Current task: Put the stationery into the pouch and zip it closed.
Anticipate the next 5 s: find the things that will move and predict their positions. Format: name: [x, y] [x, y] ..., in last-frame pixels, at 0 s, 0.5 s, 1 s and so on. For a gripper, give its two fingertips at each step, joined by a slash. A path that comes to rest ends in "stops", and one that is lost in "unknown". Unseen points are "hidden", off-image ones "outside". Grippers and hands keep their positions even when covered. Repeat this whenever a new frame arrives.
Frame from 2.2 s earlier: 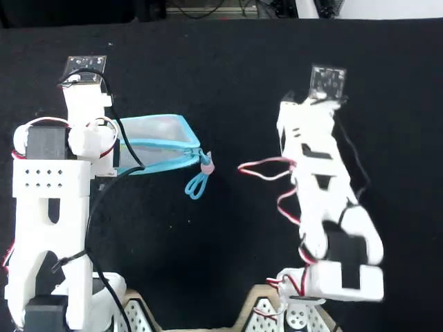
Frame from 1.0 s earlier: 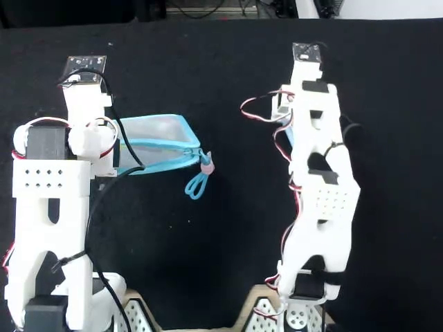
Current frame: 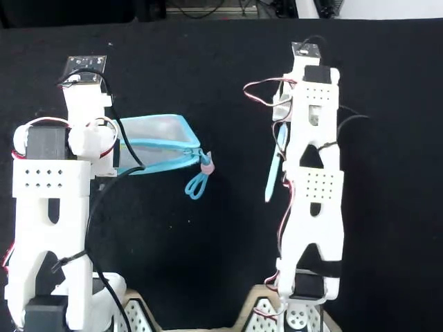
light blue pen: [276, 161] [265, 164] [265, 164] [265, 164] [265, 165] [265, 165] [265, 166] [265, 166] [265, 167] [267, 170] [263, 173]
right gripper: [279, 136]/[292, 137] [265, 138]/[276, 138] [265, 138]/[275, 138] [265, 138]/[275, 138] [265, 138]/[275, 138] [266, 137]/[275, 138] [266, 137]/[275, 138] [266, 137]/[275, 138] [266, 138]/[275, 138] [269, 136]/[278, 137] [263, 140]/[273, 140]

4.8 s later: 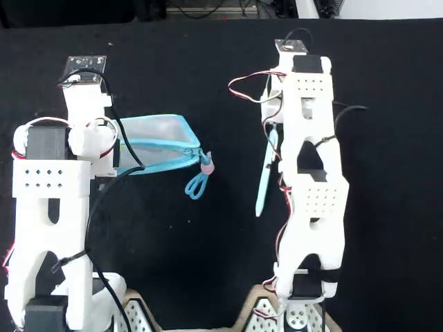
light blue pen: [267, 171] [258, 175] [257, 177] [258, 179] [258, 179] [257, 180] [256, 180] [257, 180] [262, 179] [271, 176] [272, 172]
right gripper: [269, 138]/[278, 138] [255, 143]/[265, 143] [254, 145]/[265, 145] [254, 149]/[268, 147] [253, 154]/[270, 151] [253, 156]/[270, 153] [254, 156]/[267, 154] [254, 155]/[265, 153] [255, 150]/[266, 148] [265, 144]/[276, 143] [266, 140]/[277, 139]

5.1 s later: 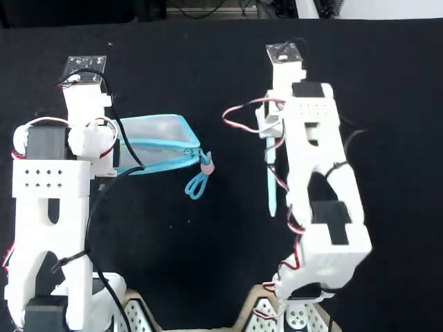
light blue pen: [271, 171] [267, 175] [263, 180] [260, 183] [259, 182] [258, 181] [262, 181] [264, 178] [264, 172] stops
right gripper: [265, 139]/[276, 138] [260, 146]/[272, 144] [255, 152]/[268, 150] [250, 158]/[265, 155] [249, 161]/[263, 158] [248, 165]/[261, 160] [254, 157]/[265, 154] [256, 151]/[266, 149] [255, 145]/[265, 143] stops

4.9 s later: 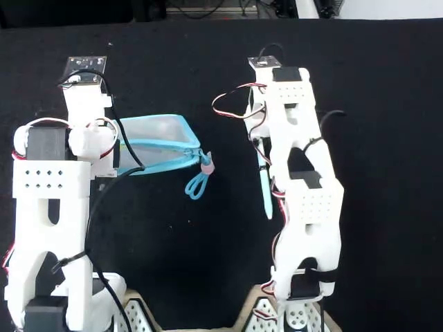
light blue pen: [264, 175] [265, 164] [266, 163] [265, 158] [266, 156] [267, 150] [265, 146] [267, 150] [253, 150] [240, 150] [227, 151]
right gripper: [255, 147]/[265, 146] [258, 134]/[267, 133] [258, 132]/[268, 131] [258, 126]/[268, 126] [259, 124]/[269, 123] [262, 116]/[272, 116] [264, 110]/[274, 111] [271, 115]/[282, 116] [254, 119]/[266, 119] [239, 124]/[252, 122] [227, 131]/[242, 127]

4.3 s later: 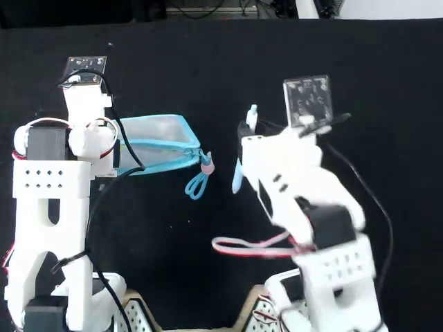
light blue pen: [245, 150] [232, 151] [219, 151] [206, 151] [211, 148] [260, 123] [268, 143] [270, 161] [270, 166] stops
right gripper: [244, 122]/[257, 120] [231, 128]/[246, 125] [219, 135]/[235, 130] [207, 141]/[224, 134] [213, 137]/[233, 130] [262, 97]/[277, 97] [269, 108]/[280, 109] [272, 127]/[282, 129] [271, 136]/[284, 137] [269, 139]/[288, 138] [265, 142]/[285, 140]

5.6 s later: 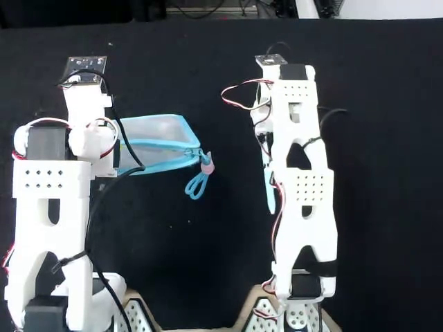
light blue pen: [267, 171] [269, 177] [270, 181] [269, 182] [271, 182] [274, 182] [273, 183] [271, 185] [269, 186] [271, 189] [273, 192]
right gripper: [260, 146]/[277, 142] [260, 152]/[275, 148] [259, 158]/[274, 153] [259, 163]/[275, 158] [260, 162]/[274, 157] [261, 160]/[272, 156] [260, 163]/[272, 159] [260, 168]/[273, 163] [259, 172]/[273, 166] [260, 175]/[272, 170] [262, 177]/[273, 173]

